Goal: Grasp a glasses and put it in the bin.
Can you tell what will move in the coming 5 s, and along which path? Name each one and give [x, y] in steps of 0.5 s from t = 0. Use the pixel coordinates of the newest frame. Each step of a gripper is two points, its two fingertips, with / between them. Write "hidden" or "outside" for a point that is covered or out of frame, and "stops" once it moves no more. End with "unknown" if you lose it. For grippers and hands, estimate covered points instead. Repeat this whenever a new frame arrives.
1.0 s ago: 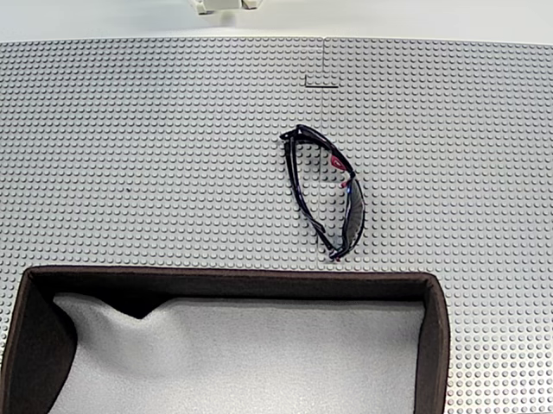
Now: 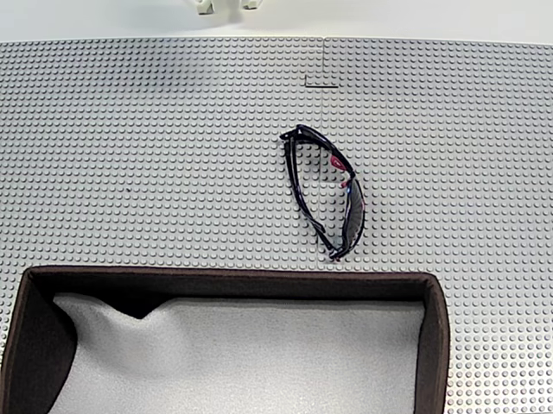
black and pink sunglasses: [327, 191] [327, 191] [327, 191] [331, 189] [355, 174] [351, 138] [316, 147] [307, 253] [298, 311] [251, 337] [245, 380]
white robot gripper: outside outside outside [313, 154]/[304, 136] [313, 148]/[308, 145] [297, 108]/[293, 109] [256, 108]/[251, 110] [238, 221]/[232, 221] [228, 287]/[222, 288] [219, 278]/[217, 278] [230, 280]/[226, 272]

